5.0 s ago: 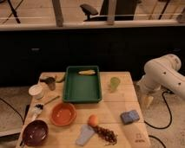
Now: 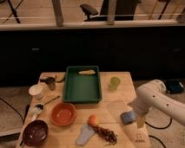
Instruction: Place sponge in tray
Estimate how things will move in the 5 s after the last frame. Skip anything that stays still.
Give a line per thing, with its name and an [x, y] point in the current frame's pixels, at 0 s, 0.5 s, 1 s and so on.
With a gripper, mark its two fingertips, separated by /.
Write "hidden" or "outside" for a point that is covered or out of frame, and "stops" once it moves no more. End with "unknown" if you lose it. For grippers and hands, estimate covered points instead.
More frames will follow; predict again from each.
robot's right gripper: [139, 128]/[129, 107] [138, 129]/[128, 109] [136, 130]/[126, 110] [135, 130]/[124, 111] [134, 131]/[123, 111] [134, 131]/[123, 111] [133, 131]/[122, 112] [133, 131]/[122, 112] stops

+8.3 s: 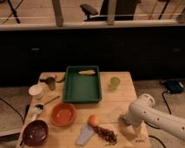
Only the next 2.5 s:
robot's right gripper: [137, 134]/[122, 117] [137, 135]/[122, 118] [138, 135]/[123, 118] [138, 133]/[123, 116] [140, 130]/[125, 113] [137, 125]/[130, 117]

